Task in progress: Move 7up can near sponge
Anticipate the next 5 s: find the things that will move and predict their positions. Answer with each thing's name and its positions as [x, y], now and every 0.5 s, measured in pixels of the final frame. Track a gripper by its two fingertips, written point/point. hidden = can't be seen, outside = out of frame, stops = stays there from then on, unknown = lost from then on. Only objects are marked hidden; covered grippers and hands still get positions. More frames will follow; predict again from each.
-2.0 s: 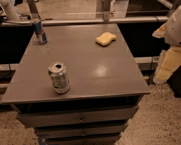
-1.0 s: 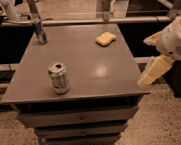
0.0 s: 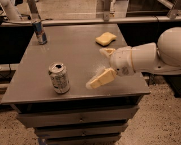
silver 7up can: [59, 78] [59, 78] [59, 78] [59, 78] [59, 78] [59, 75] [59, 72] [68, 66] [78, 58] [86, 53] [100, 46]
robot gripper with yellow fingers: [88, 86]/[100, 51] [84, 85]/[97, 49] [79, 87]/[92, 51] [70, 91]/[83, 55] [61, 94]/[74, 59] [57, 88]/[67, 64] [54, 82]/[60, 68] [63, 77]/[69, 62] [72, 71]/[79, 54] [81, 64]/[88, 49] [94, 56]/[101, 42]

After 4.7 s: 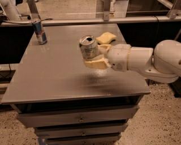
silver 7up can: [89, 51] [106, 43] [117, 37] [119, 35] stops
robot gripper with yellow fingers: [84, 62]/[91, 47] [100, 53]/[106, 40] [110, 46]/[117, 35] [113, 43]/[119, 33] [114, 42]/[120, 34] [113, 43]/[119, 35] [112, 43]/[119, 35] [112, 43]/[120, 35] [109, 47]/[122, 36] [107, 51]/[127, 36] [111, 50]/[135, 35]

